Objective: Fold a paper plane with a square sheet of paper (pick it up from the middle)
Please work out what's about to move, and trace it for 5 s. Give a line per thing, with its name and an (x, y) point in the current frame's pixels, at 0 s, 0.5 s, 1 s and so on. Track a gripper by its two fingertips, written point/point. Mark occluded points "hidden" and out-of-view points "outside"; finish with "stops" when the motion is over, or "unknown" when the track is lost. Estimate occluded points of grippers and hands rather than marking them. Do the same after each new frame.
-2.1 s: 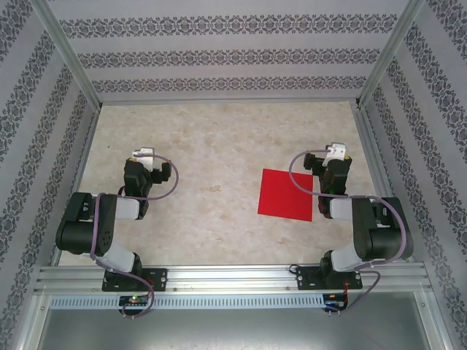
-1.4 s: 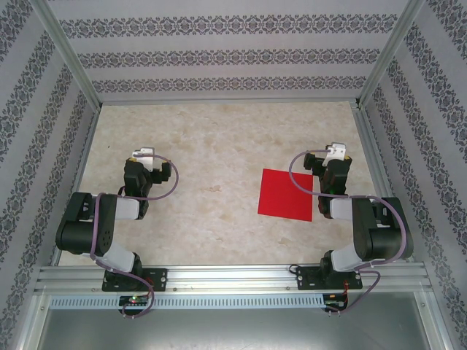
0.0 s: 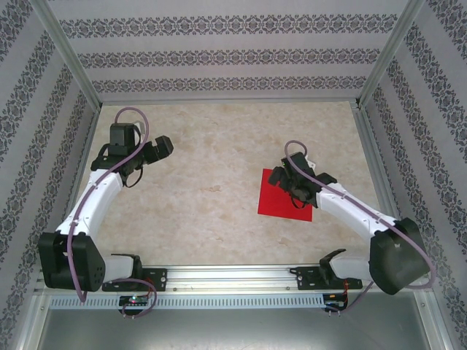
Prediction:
red square paper sheet: (286, 195) (286, 195) (267, 191) (244, 198) (244, 198) (244, 198) (244, 198) (222, 189) (212, 186) (219, 191) (220, 192)
robot's left gripper: (146, 156)/(168, 146) (154, 161)/(174, 150) (157, 166)/(176, 154) (157, 166)/(176, 154) (156, 166)/(175, 154) (156, 168)/(176, 155) (157, 169)/(176, 157) (160, 170)/(179, 158) (168, 176)/(187, 164) (177, 180)/(193, 170) (201, 184)/(205, 181)
robot's right gripper: (275, 178)/(298, 191) (271, 188)/(293, 198) (239, 191)/(263, 193) (222, 196)/(247, 196) (227, 185)/(252, 188) (230, 195)/(254, 198) (231, 196)/(251, 199) (219, 189)/(224, 190) (209, 187)/(215, 189) (220, 191)/(232, 191) (219, 192)/(233, 192)

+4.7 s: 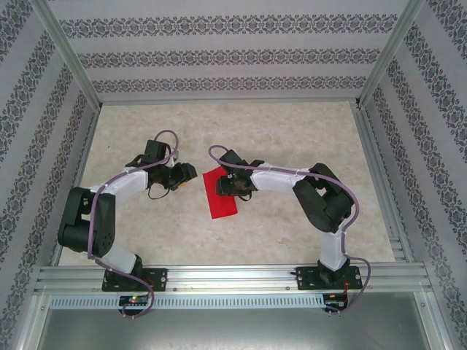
robot's left gripper: (187, 182)/(196, 176) (207, 187)/(209, 186) (211, 189)/(212, 189) (210, 189)/(210, 188) (208, 189)/(210, 188) (201, 180)/(204, 179) (195, 182)/(197, 180) (195, 182)/(197, 181) (200, 184)/(201, 183) (207, 186)/(208, 185) (209, 188)/(210, 187)

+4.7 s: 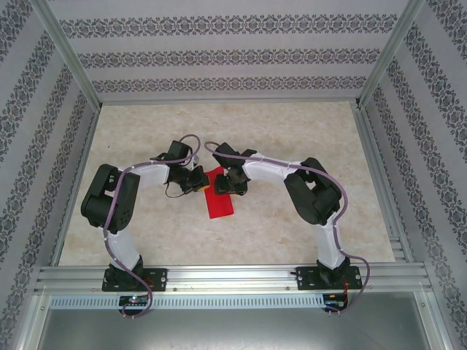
robot's right gripper: (219, 195)/(230, 195) (219, 195)/(230, 195) (219, 193)/(231, 193) (217, 183)/(220, 184) (215, 188)/(215, 188) (220, 189)/(220, 189) (230, 189)/(230, 189) (216, 181)/(216, 181) (222, 182)/(222, 182) (218, 170)/(218, 170) (219, 173)/(219, 173)

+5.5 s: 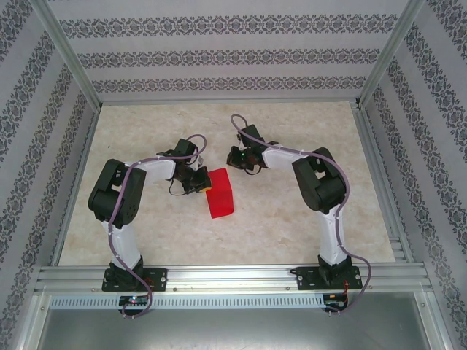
robot's right gripper: (228, 162)/(229, 163) (219, 188)/(219, 188) (220, 198)/(220, 198) (222, 200)/(222, 200) (233, 208)/(233, 208) (236, 210)/(236, 210) (224, 193)/(225, 193) (235, 184)/(236, 184) (217, 193)/(217, 193) (228, 204)/(228, 204) (233, 204)/(233, 204)

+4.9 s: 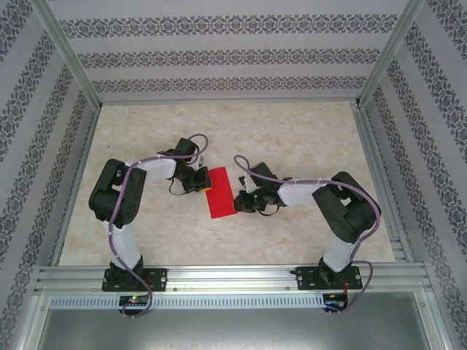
red square paper sheet: (220, 192) (220, 192) (220, 192) (233, 197) (233, 195) (233, 195) (238, 200) (242, 202) (241, 201) (233, 199) (231, 200)
robot's left gripper: (209, 188)/(209, 188) (188, 167)/(192, 165) (187, 178)/(190, 176) (203, 184)/(206, 182) (219, 192)/(222, 191) (218, 190)/(221, 189) (230, 195)/(234, 194) (219, 202)/(224, 201) (217, 206)/(221, 205) (212, 194)/(216, 193) (226, 200)/(228, 200)
robot's right gripper: (234, 209)/(234, 209) (211, 175)/(211, 175) (216, 181)/(216, 181) (236, 185)/(236, 185) (246, 173)/(252, 175) (239, 167)/(247, 169) (248, 180)/(254, 182) (273, 187)/(285, 193) (278, 207)/(287, 212) (238, 194)/(243, 196) (235, 195)/(238, 196)

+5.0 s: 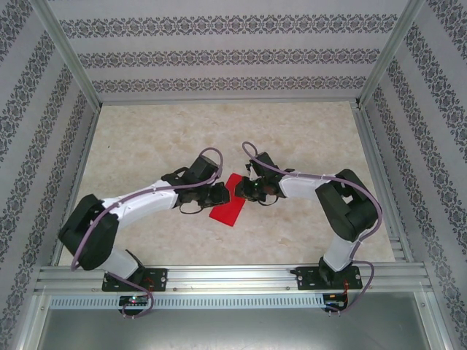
robot's left gripper: (226, 201)/(228, 200) (235, 210)/(235, 210) (237, 208)/(238, 208) stops
robot's right gripper: (235, 195)/(238, 196) (240, 197)/(240, 197) (237, 197)/(237, 197) (236, 199)/(237, 199) (240, 191)/(240, 192) (242, 199)/(242, 199) (241, 199)/(241, 199) (241, 199)/(241, 199) (242, 197)/(242, 197) (247, 187)/(247, 187) (254, 175)/(254, 175)

